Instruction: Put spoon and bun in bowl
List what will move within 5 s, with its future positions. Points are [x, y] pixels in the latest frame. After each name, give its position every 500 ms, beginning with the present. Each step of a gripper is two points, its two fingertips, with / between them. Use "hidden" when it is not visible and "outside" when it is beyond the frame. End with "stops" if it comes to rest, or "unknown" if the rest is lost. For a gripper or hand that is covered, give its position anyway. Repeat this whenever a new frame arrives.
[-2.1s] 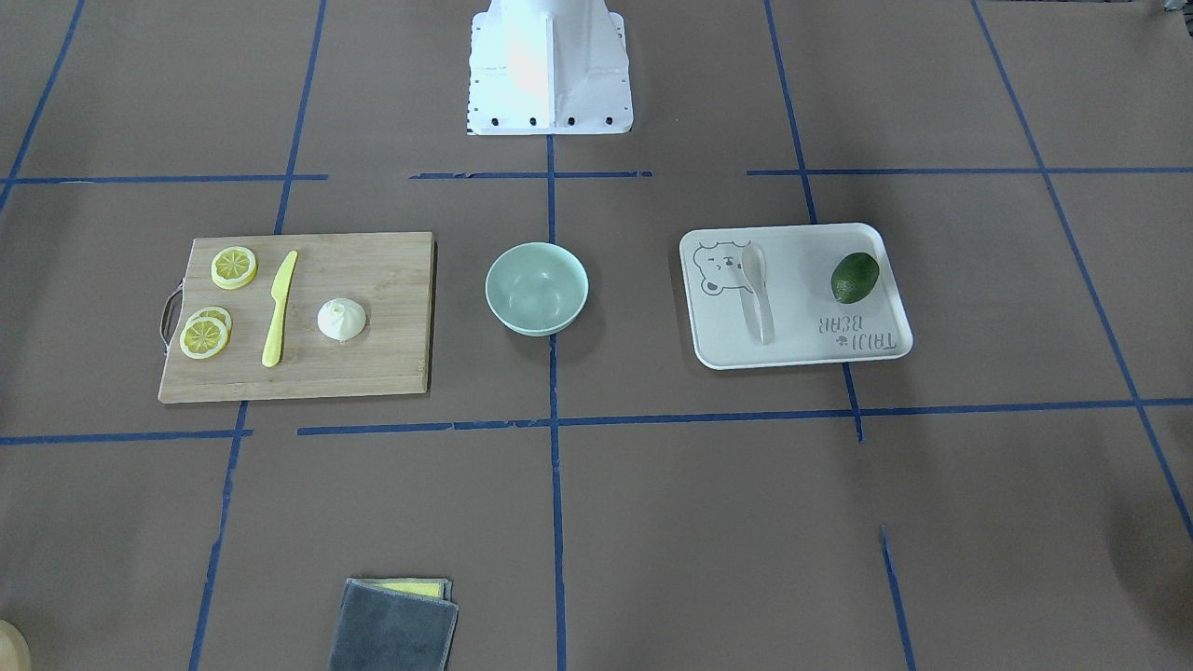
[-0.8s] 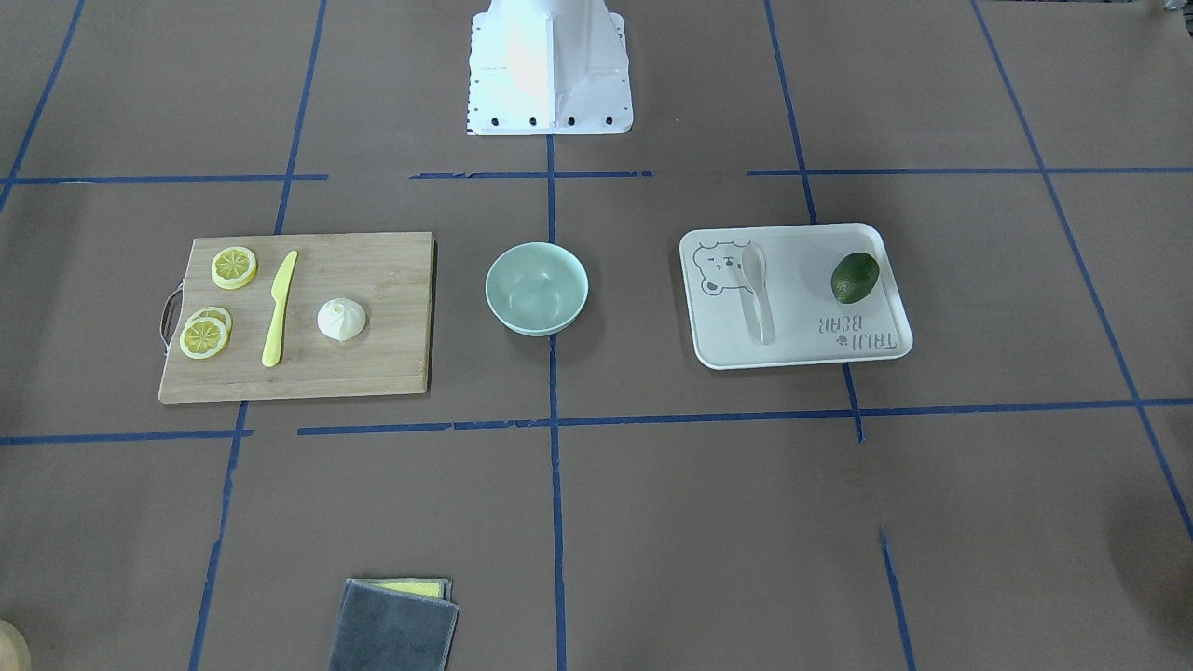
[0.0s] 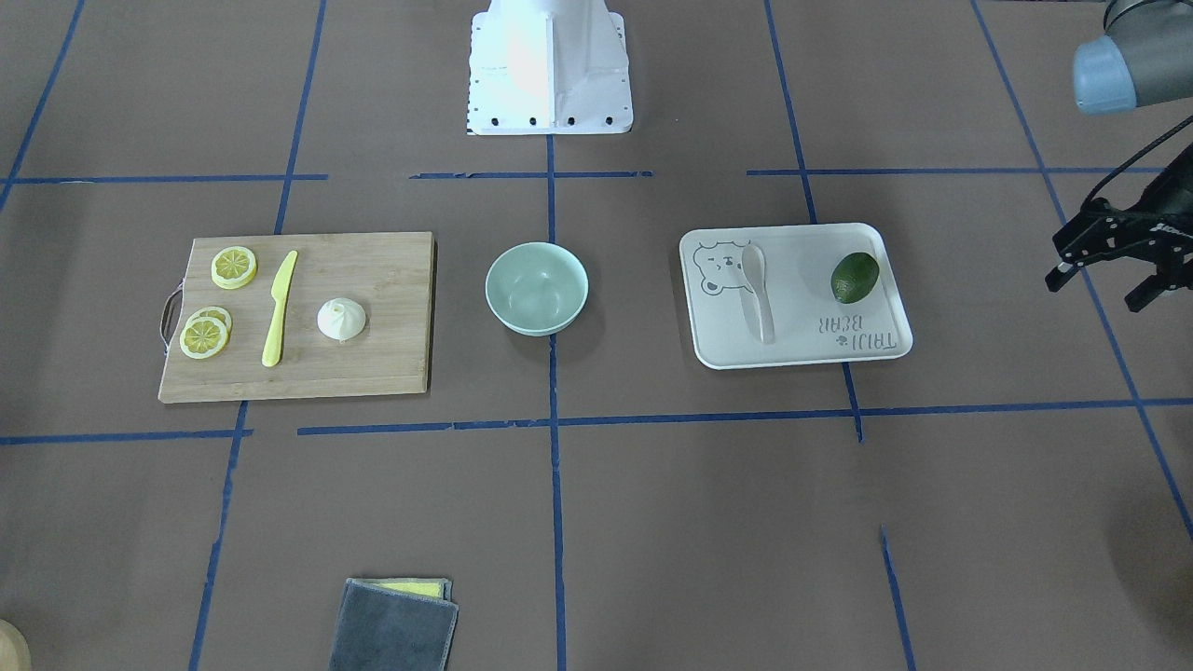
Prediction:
robot's left gripper: [1099, 309]/[1027, 291] [964, 308]/[899, 298] [851, 300]/[792, 299] [800, 298]/[749, 301] [786, 308]/[742, 311] [779, 309]/[744, 311] [777, 309]/[746, 312] [777, 310]/[747, 313] [774, 310]/[747, 312] [764, 310]/[753, 310] [756, 302]/[745, 302]
robot's right gripper: outside outside outside outside outside outside outside outside outside [21, 268]/outside [213, 280]/[134, 281]

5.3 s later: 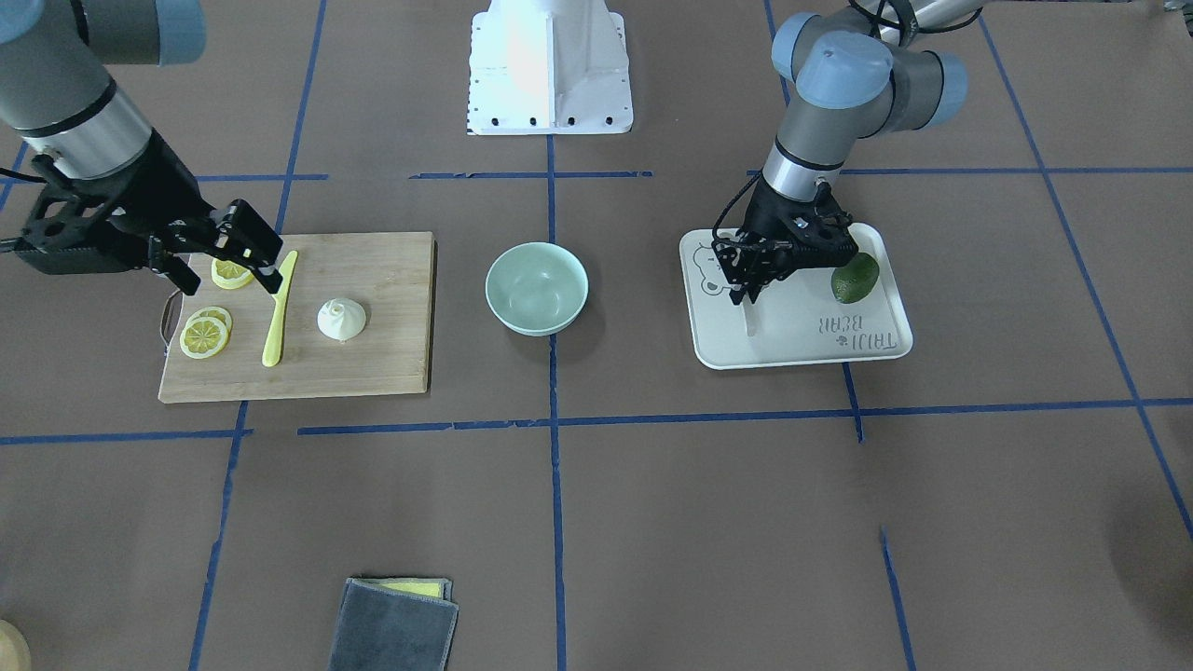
white soup spoon: [744, 281] [683, 282] [622, 283] [572, 285] [559, 295] [551, 303] [545, 309] stops
white round bun: [341, 319] [341, 319] [341, 319] [341, 319] [340, 320] [350, 321] [370, 322] [390, 322] [462, 306] [505, 294] [536, 285]
robot's left gripper: [734, 303]/[723, 304] [663, 294]/[653, 296] [606, 300]/[596, 302] [585, 307]/[575, 309] [570, 315]/[561, 316] [559, 321]/[550, 323] [563, 316]/[538, 320] [614, 299]/[552, 300] [724, 308]/[650, 307] [845, 324]/[763, 322] [967, 337]/[877, 331]
robot's right gripper: [293, 294]/[218, 295] [335, 309]/[264, 308] [353, 316]/[284, 315] [364, 315]/[297, 314] [362, 317]/[308, 316] [346, 317]/[337, 317] [352, 317]/[342, 317] [396, 316]/[389, 317] [464, 300]/[456, 301] [535, 283]/[528, 285] [559, 277]/[527, 281]

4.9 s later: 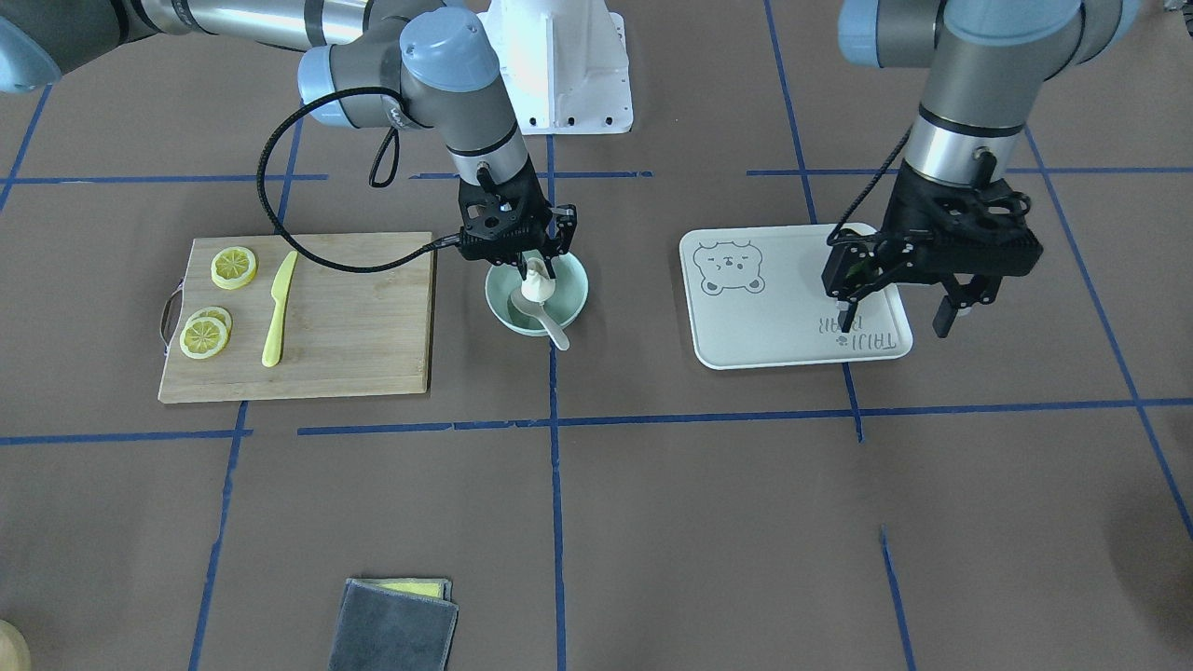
robot's left gripper: [935, 334]/[847, 329] [1118, 341]/[1021, 327] outside/[1139, 325] outside/[1177, 304] outside outside outside stops
robot's right gripper: [549, 279]/[534, 281] [584, 263]/[520, 273] [585, 262]/[519, 272] [527, 271]/[454, 276] [372, 296]/[286, 304] [153, 315]/[57, 331] outside outside outside outside outside

